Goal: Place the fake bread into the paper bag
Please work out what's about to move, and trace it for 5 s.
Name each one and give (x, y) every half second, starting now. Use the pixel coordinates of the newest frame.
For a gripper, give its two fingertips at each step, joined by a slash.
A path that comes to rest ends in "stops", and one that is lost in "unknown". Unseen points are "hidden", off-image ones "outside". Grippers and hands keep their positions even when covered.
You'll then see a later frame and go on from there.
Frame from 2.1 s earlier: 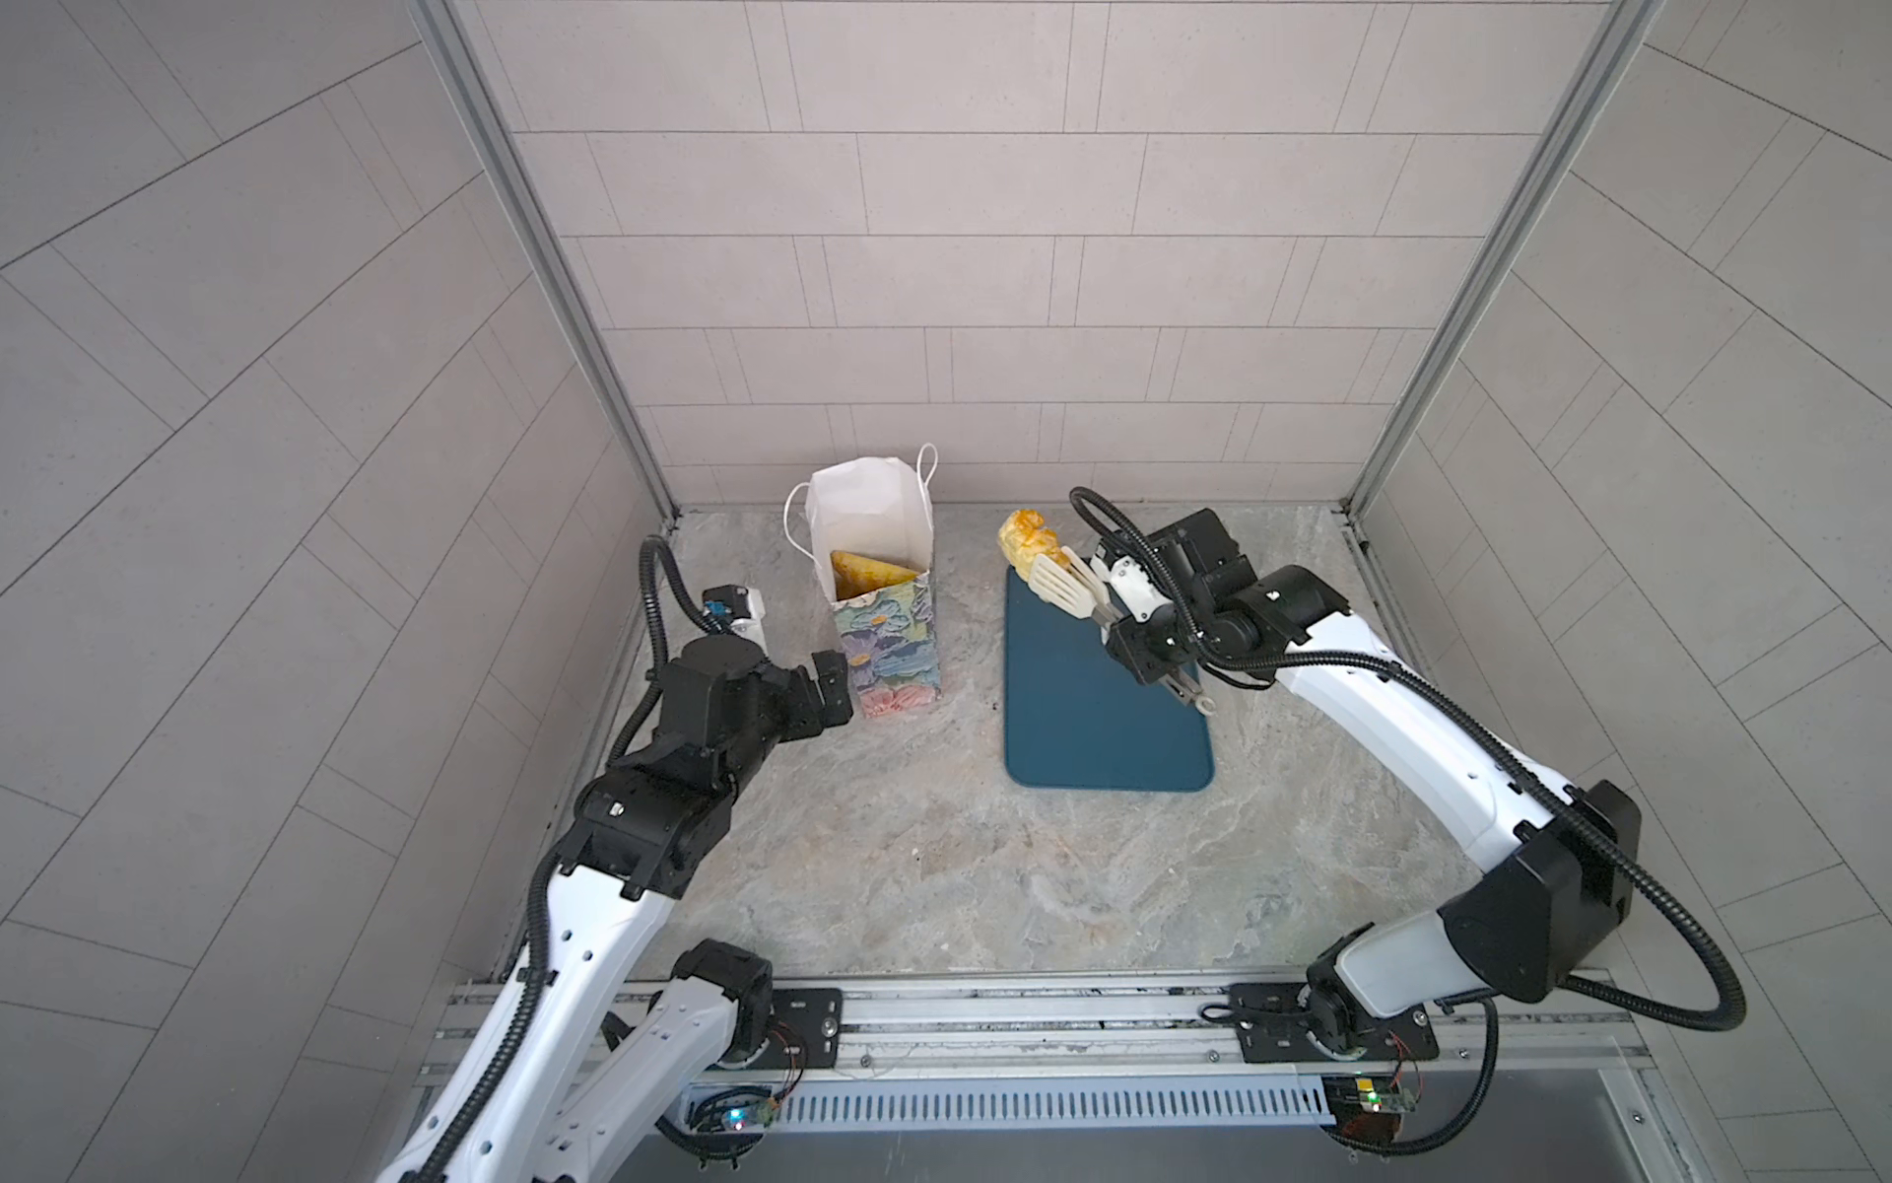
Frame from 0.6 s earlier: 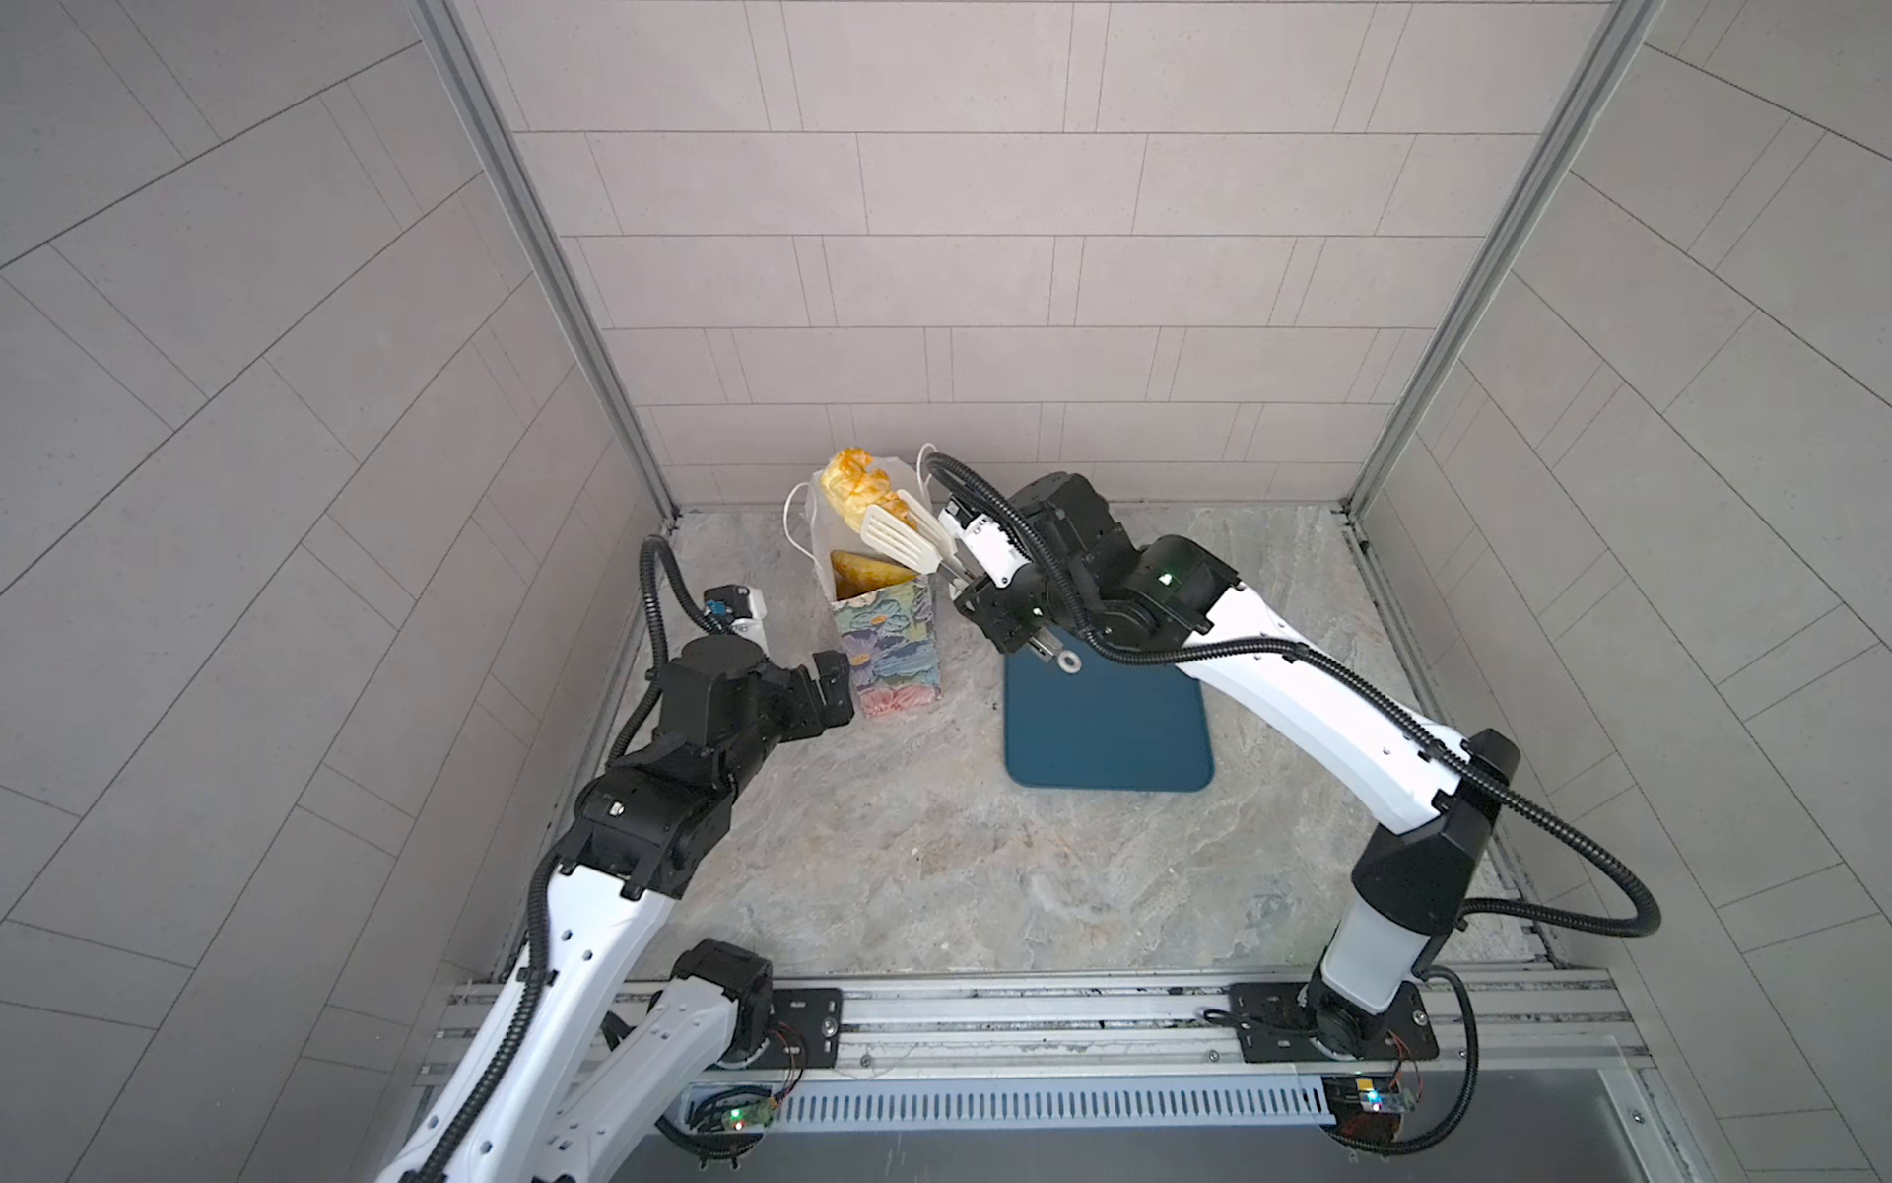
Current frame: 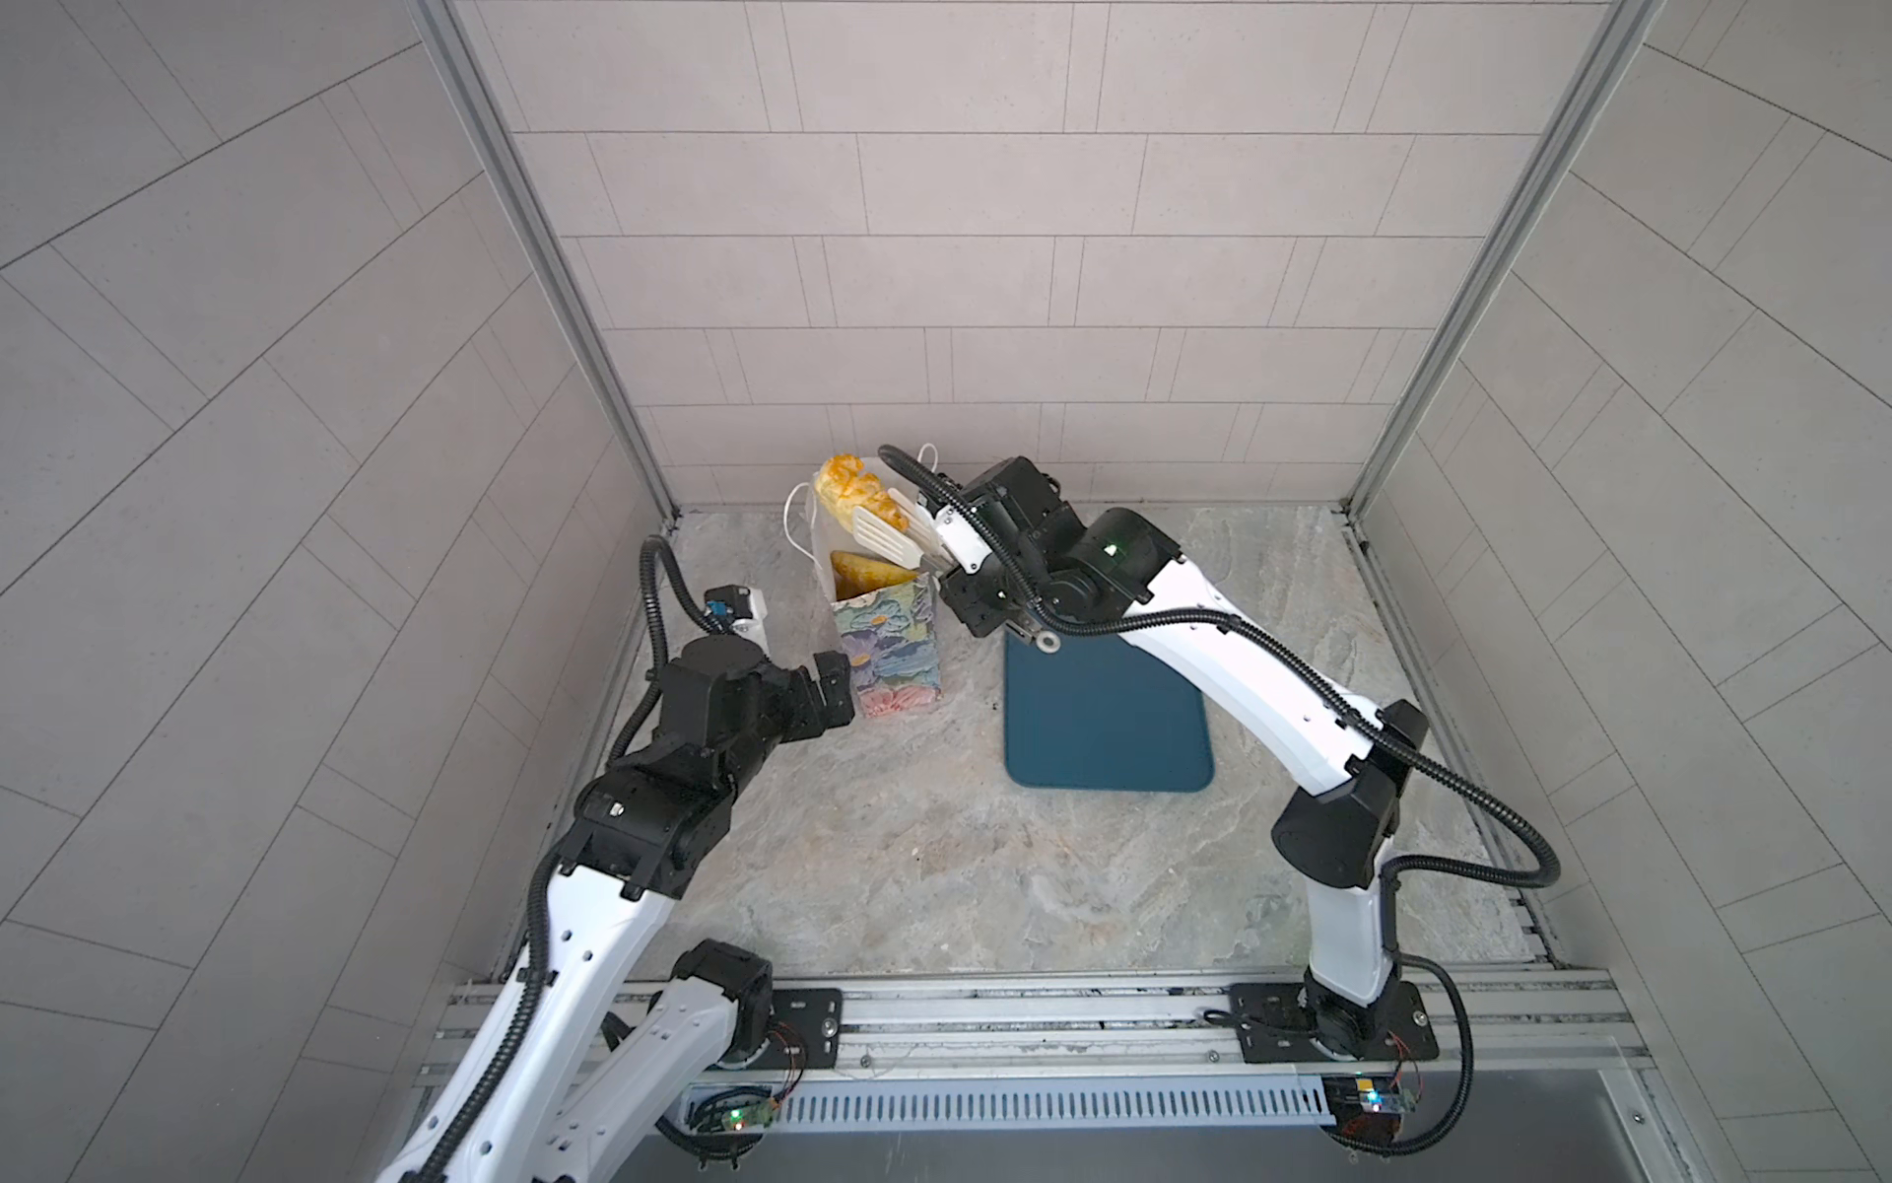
yellow fake bread: (854, 494) (854, 553) (854, 577) stops
metal tongs with white tips: (934, 559) (938, 557) (950, 556) (1003, 554) (1076, 550) (1162, 574) (1223, 601) (1260, 624) (1253, 634) (1246, 643) (1240, 647)
right gripper: (943, 577)/(964, 556) (943, 579)/(968, 552) (954, 578)/(981, 548) (1007, 576)/(1035, 548) (1076, 574)/(1106, 550) (1157, 595)/(1189, 576) (1213, 617)/(1247, 604) (1249, 633)/(1284, 625) (1241, 644)/(1275, 637) (1234, 654)/(1267, 648) (1228, 656)/(1260, 650)

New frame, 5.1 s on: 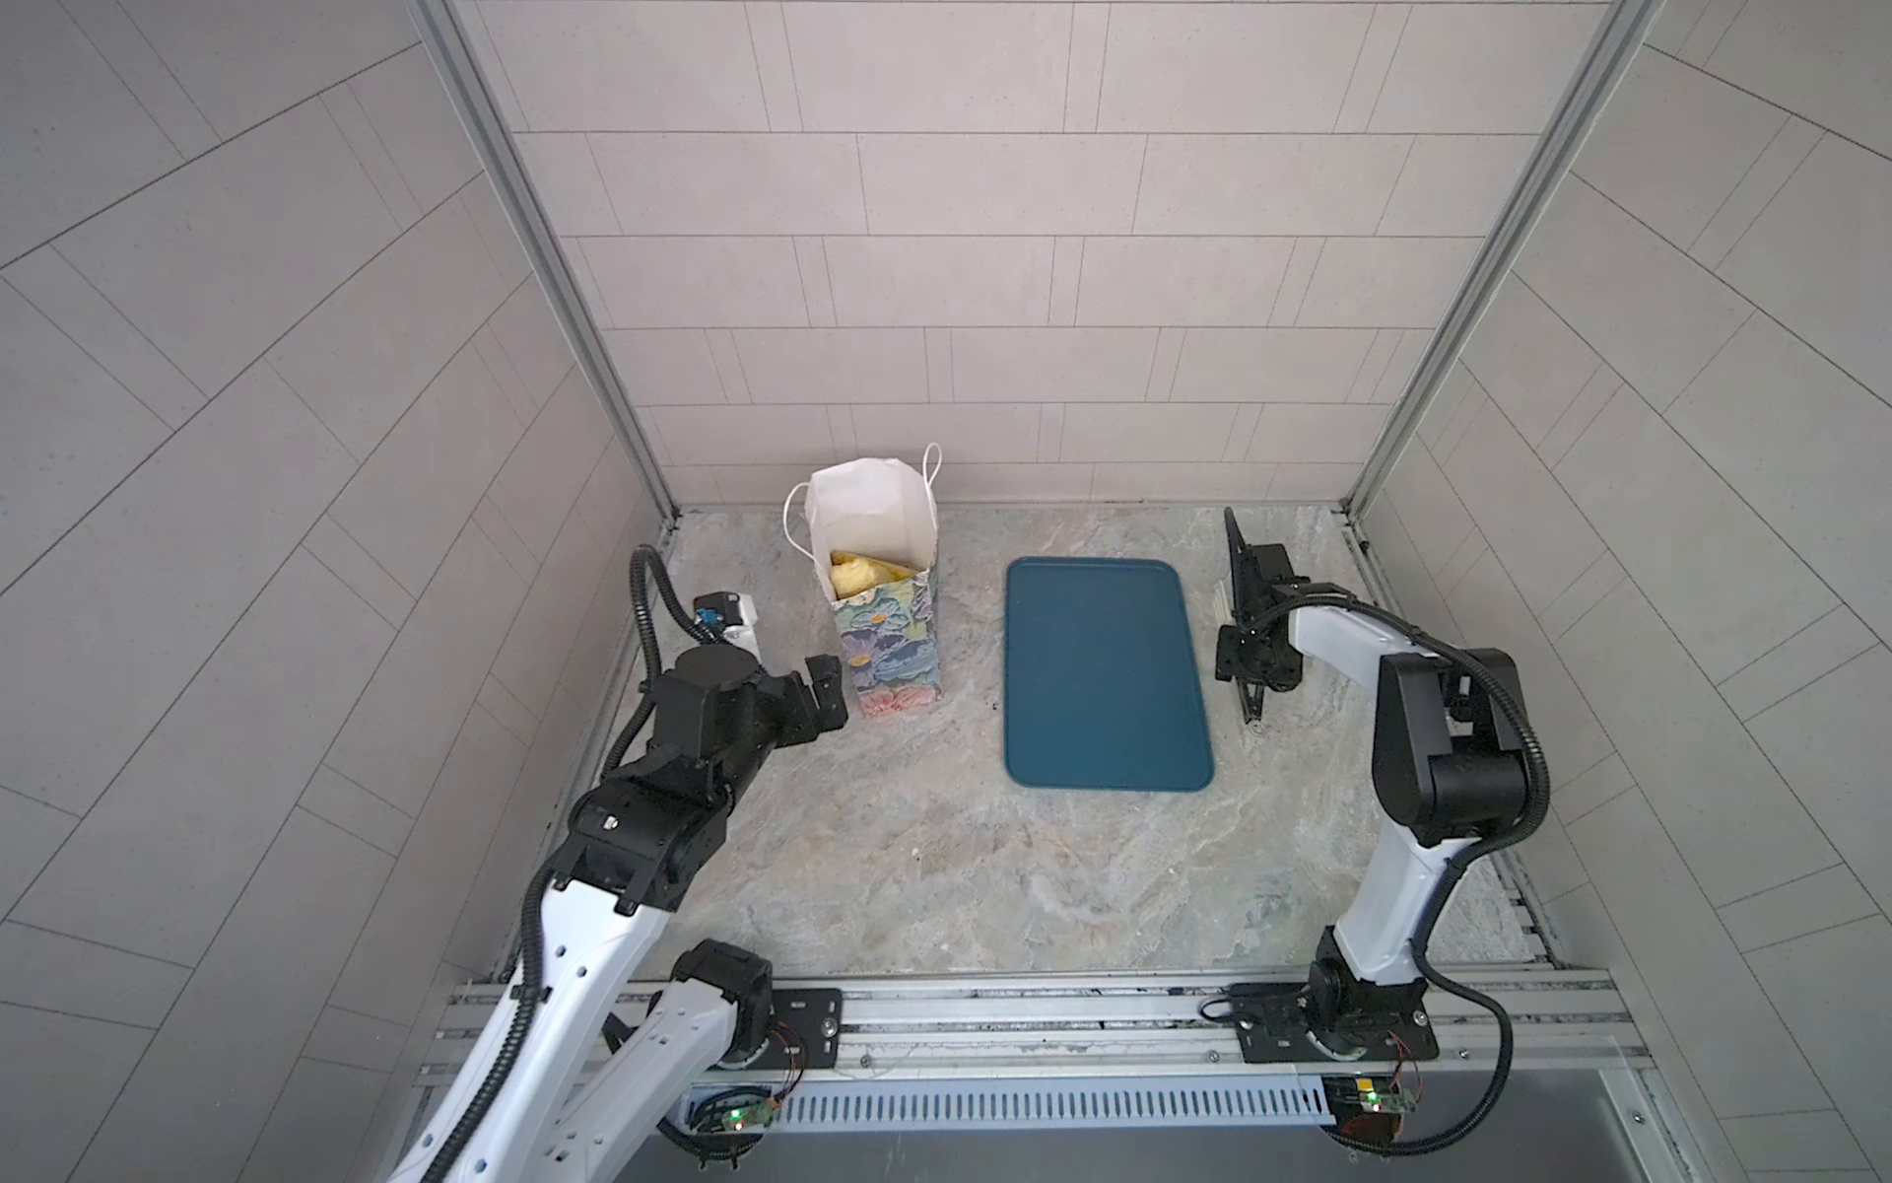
left gripper: (745, 648)/(825, 660) (745, 651)/(825, 662) (745, 651)/(825, 662) (747, 651)/(827, 662) (748, 651)/(828, 662) (748, 651)/(828, 662) (742, 656)/(822, 665) (720, 676)/(805, 679) (709, 696)/(802, 689) (715, 701)/(801, 692) (726, 682)/(807, 670)
right gripper: (1227, 657)/(1259, 651) (1224, 662)/(1256, 657) (1221, 662)/(1259, 657) (1221, 665)/(1264, 659) (1221, 665)/(1272, 660) (1218, 665)/(1280, 660) (1237, 657)/(1313, 657) (1263, 687)/(1354, 687) (1238, 675)/(1329, 678) stops

